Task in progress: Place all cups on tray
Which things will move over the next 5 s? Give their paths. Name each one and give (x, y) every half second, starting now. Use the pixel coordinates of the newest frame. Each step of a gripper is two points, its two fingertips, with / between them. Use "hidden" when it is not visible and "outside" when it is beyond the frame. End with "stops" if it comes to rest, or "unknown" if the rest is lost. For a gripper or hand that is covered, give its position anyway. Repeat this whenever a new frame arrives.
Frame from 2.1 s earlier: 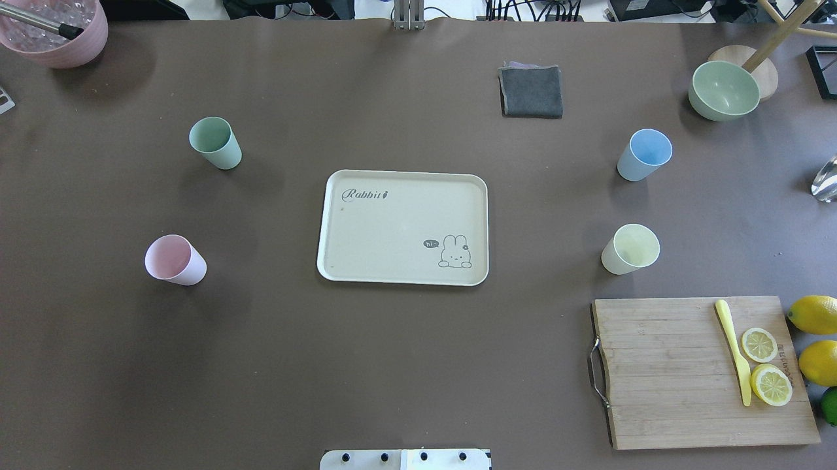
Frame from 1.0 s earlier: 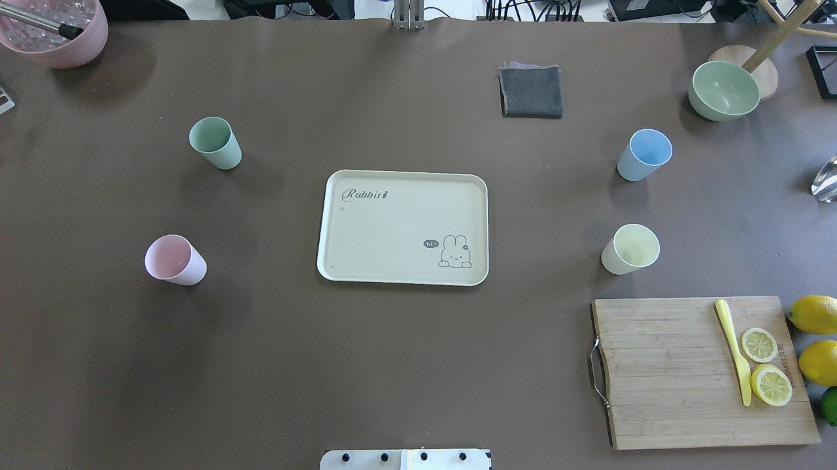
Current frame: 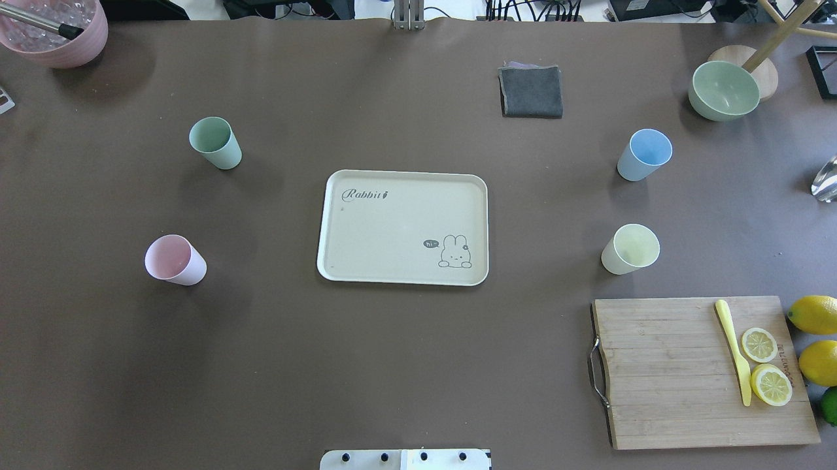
pale yellow cup: (630, 249) (630, 249) (630, 249) (630, 249) (630, 249) (590, 245) (522, 240) (475, 244) (459, 247) stops
pink cup: (175, 260) (175, 260) (175, 260) (175, 260) (175, 260) (175, 260) (175, 260) (175, 260) (209, 251) (257, 239) (305, 227)
robot's left gripper: outside outside outside outside outside/(6, 183) outside/(52, 199) (84, 225)/(134, 223) (130, 250)/(171, 250) (159, 255)/(163, 255) (221, 227)/(222, 227) (288, 219)/(290, 219)
robot's right gripper: outside (799, 188)/outside (707, 208)/(756, 206) (654, 230)/(700, 226) (634, 249)/(675, 244) (608, 239)/(616, 239) (534, 235)/(535, 235) (487, 238)/(489, 238) (480, 247)/(482, 247) (476, 232)/(494, 234) (512, 174)/(562, 183)

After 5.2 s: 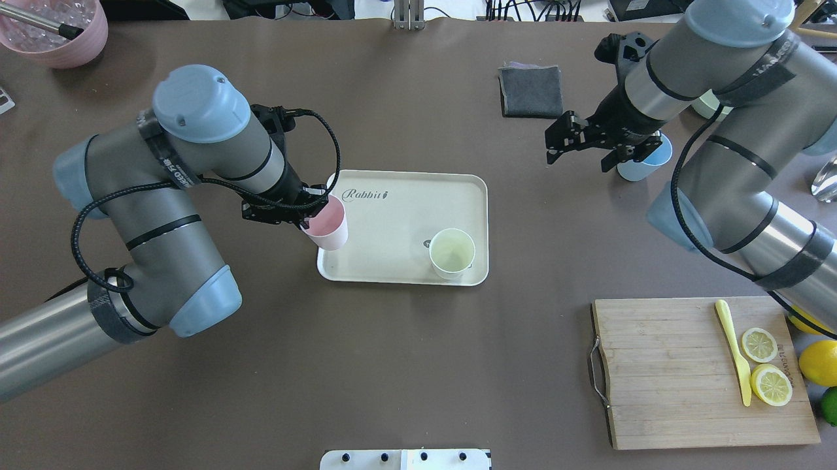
pink cup: (324, 222) (345, 240) (351, 244) stops
blue cup: (645, 154) (645, 154) (645, 154) (634, 155) (590, 157) (510, 167) (445, 188) (439, 198) stops
green cup: hidden (216, 142) (216, 142) (216, 142) hidden (216, 142) (216, 142) (216, 142) (217, 142) (240, 141) (313, 142)
robot's left gripper: (304, 225)/(305, 225) (326, 243)/(327, 243) (335, 242)/(337, 242) (309, 230)/(354, 223) (209, 178)/(263, 180) (142, 150)/(195, 158) (150, 126)/(201, 132) (166, 116)/(213, 122) (170, 133)/(211, 138) (219, 140)/(221, 140) (298, 144)/(299, 143)
robot's right gripper: (549, 161)/(599, 167) (620, 144)/(668, 143) (655, 139)/(702, 136) (654, 144)/(687, 144) (613, 159)/(617, 159) (524, 169)/(525, 169) (467, 193)/(468, 193) (453, 198)/(468, 202) (450, 163)/(497, 177) (472, 140)/(521, 157) (501, 138)/(550, 153)

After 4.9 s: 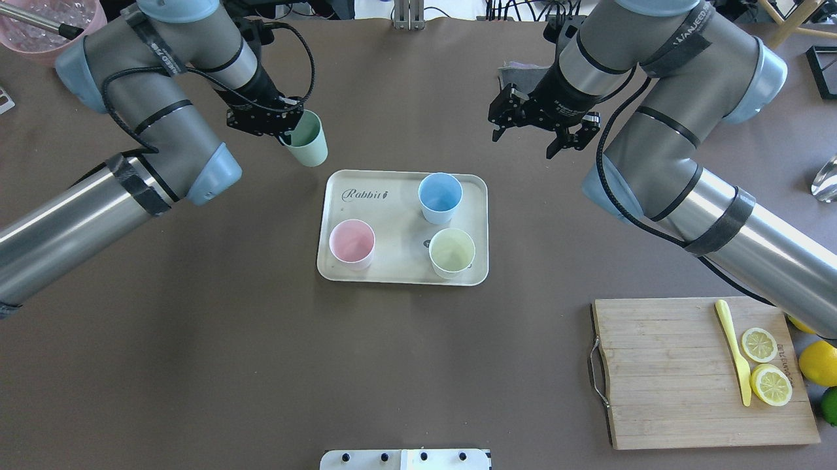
green cup: (303, 137) (355, 164) (362, 180) (366, 187) stops
robot's left gripper: (285, 141)/(286, 141) (341, 173)/(343, 173) (346, 192)/(354, 191) (281, 167)/(324, 165) (71, 117)/(132, 130) outside outside outside outside outside outside
robot's right gripper: (496, 138)/(545, 153) (523, 141)/(571, 154) (529, 143)/(577, 155) (561, 131)/(611, 141) (665, 126)/(716, 127) (763, 146)/(815, 140) (815, 166)/outside (836, 173)/outside outside outside outside

